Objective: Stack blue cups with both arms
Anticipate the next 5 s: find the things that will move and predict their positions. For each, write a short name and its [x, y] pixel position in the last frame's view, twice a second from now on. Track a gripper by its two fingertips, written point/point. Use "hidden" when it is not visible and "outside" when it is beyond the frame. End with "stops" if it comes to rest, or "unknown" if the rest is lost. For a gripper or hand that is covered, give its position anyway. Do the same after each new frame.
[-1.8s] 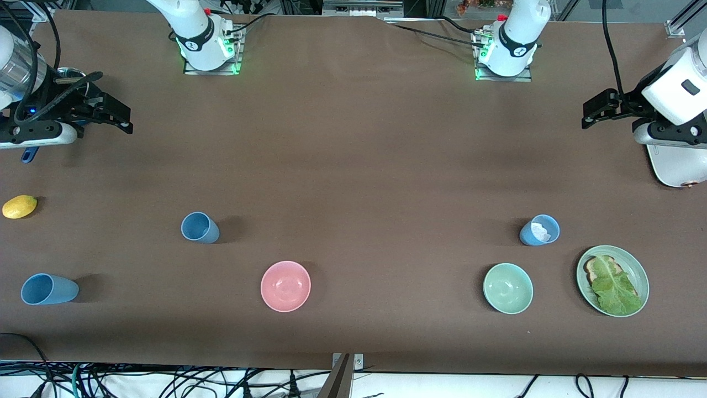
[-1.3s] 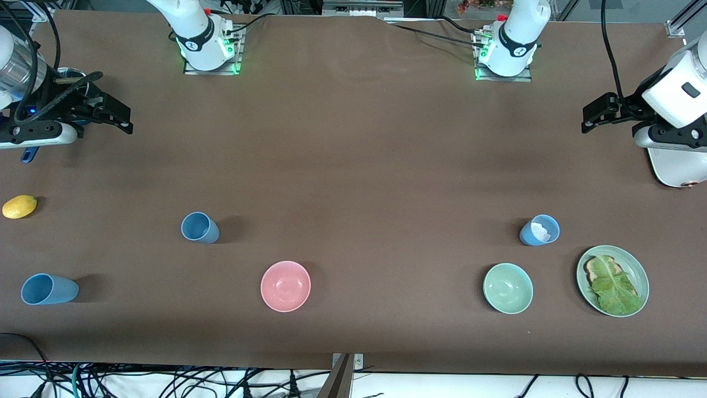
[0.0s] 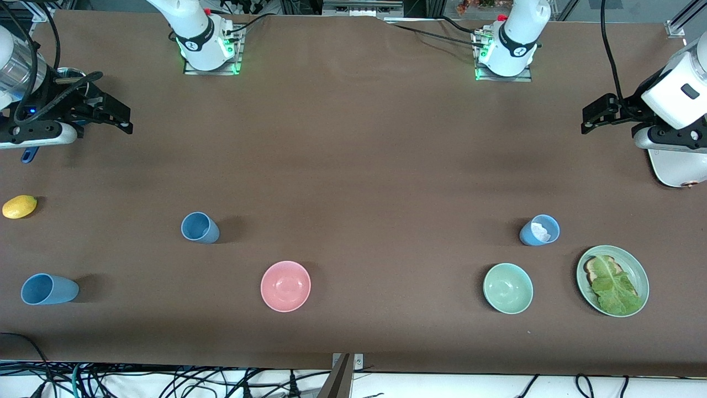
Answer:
robot's left gripper: [584, 129]/[631, 133] [584, 129]/[631, 133] [584, 129]/[631, 133] [583, 139]/[630, 143] [571, 170]/[615, 174] [555, 189]/[596, 192] [546, 197]/[585, 200] [535, 208]/[571, 211] [526, 211]/[560, 214] [520, 217]/[553, 218] [513, 222]/[545, 223]

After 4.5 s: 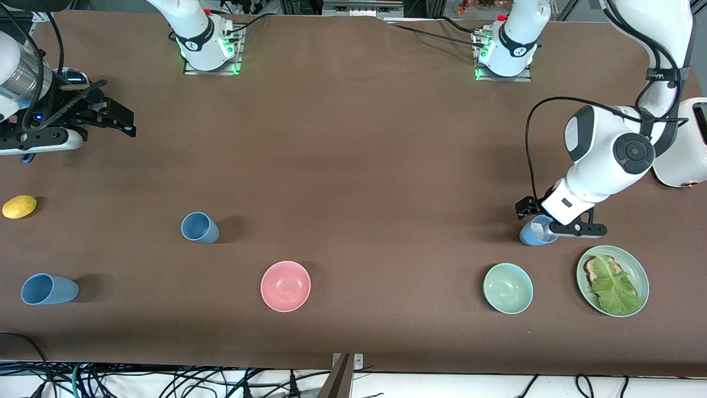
blue cup with white contents: [539, 230] [539, 230] [539, 230] [539, 230] [539, 230] [534, 232] [534, 232] [537, 224] [528, 215] [496, 199] hidden
robot's left gripper: [520, 216]/[553, 218] [513, 222]/[545, 223] [510, 225]/[541, 226] [508, 230]/[539, 231] [509, 234]/[528, 235] [518, 236]/[520, 236] [518, 236]/[520, 236] [528, 228]/[530, 228] [515, 215]/[517, 215] [483, 201]/[485, 201] [437, 182]/[439, 181]

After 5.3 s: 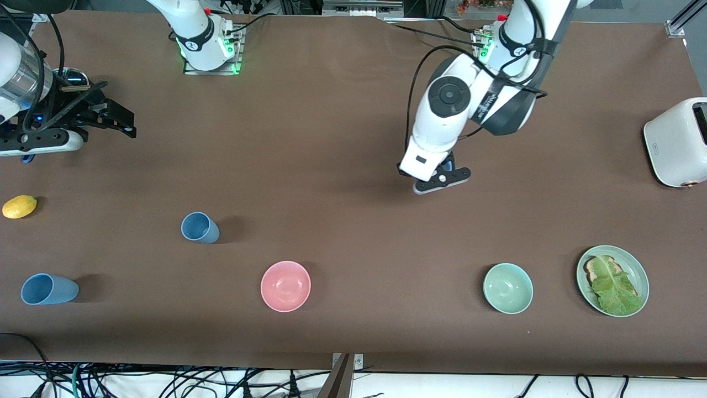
robot's left gripper: [416, 175]/[418, 175] [391, 180]/[393, 179] [375, 189]/[377, 189] [370, 196]/[371, 196] [369, 197]/[370, 197] [363, 199]/[374, 198] [353, 200]/[382, 196] [356, 192]/[387, 187] [372, 180]/[406, 172] [414, 175]/[451, 169] [452, 180]/[491, 178]
robot's right gripper: [89, 137]/[133, 134] [89, 137]/[133, 134] [89, 138]/[133, 134] [89, 138]/[133, 135] [89, 138]/[133, 135] [89, 138]/[133, 135] [89, 138]/[133, 135] [90, 140]/[134, 137] [115, 182]/[156, 179] [133, 223]/[170, 218] [143, 242]/[178, 237]

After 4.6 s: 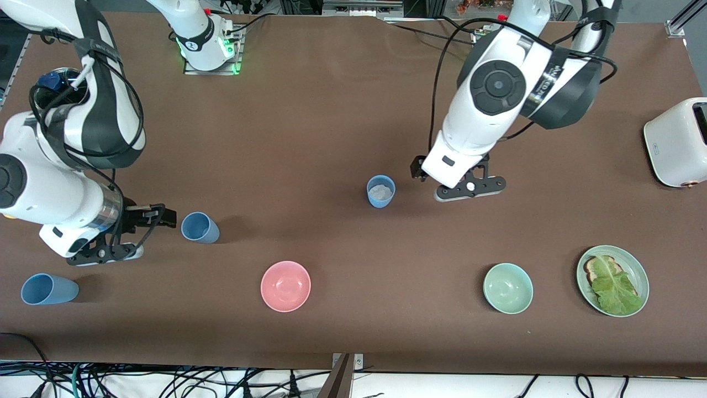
empty blue cup: [200, 228] [200, 228] [200, 228] [200, 228] [200, 228] [200, 228] [232, 218] [289, 199] [347, 183] [380, 178] [384, 181]
robot's left gripper: [423, 177]/[461, 171] [464, 181]/[503, 180] [495, 184]/[536, 186] [549, 185]/[590, 193] [580, 180]/[622, 191] [578, 172]/[620, 184] [582, 156]/[626, 168] [586, 150]/[630, 160] stops
robot's right gripper: [134, 229]/[172, 224] [150, 244]/[183, 239] [164, 235]/[188, 231] [170, 230]/[191, 227] [179, 229]/[186, 228] [181, 229]/[182, 229] [202, 220]/[204, 220] [270, 197]/[272, 196] [331, 172]/[332, 172] [364, 170]/[366, 170] [370, 173]/[371, 174]

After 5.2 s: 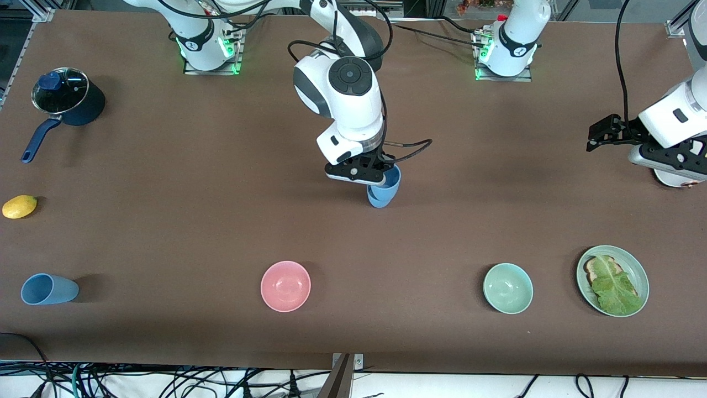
robot's left gripper: [590, 148]/[632, 159] [588, 145]/[630, 157] [581, 145]/[623, 157] [581, 145]/[623, 157] [585, 146]/[628, 157] [593, 146]/[638, 157] [609, 148]/[658, 157] [609, 149]/[659, 159] [610, 148]/[660, 158] [611, 146]/[661, 156] [612, 143]/[661, 152]
robot's right gripper: [368, 175]/[370, 175] [366, 175]/[367, 175] [365, 174]/[369, 175] [348, 176]/[372, 181] [266, 177]/[304, 183] [164, 160]/[206, 161] [103, 139]/[146, 138] [74, 133]/[117, 132] [75, 131]/[119, 130] stops

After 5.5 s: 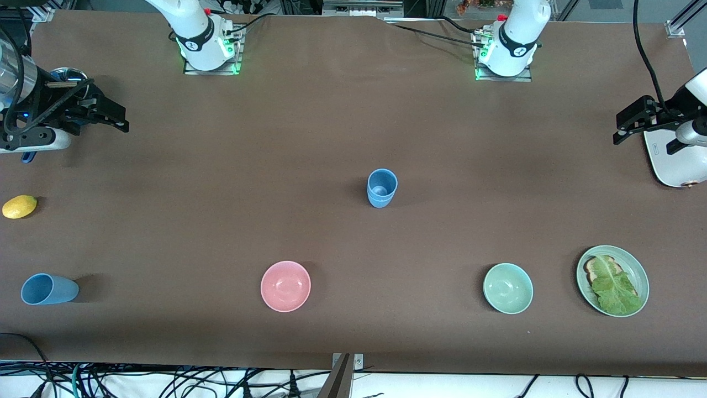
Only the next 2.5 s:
robot's left gripper: [616, 140]/[666, 149] [617, 141]/[667, 147] [617, 141]/[666, 145] [610, 137]/[658, 139] [609, 135]/[656, 131] [610, 136]/[655, 130]

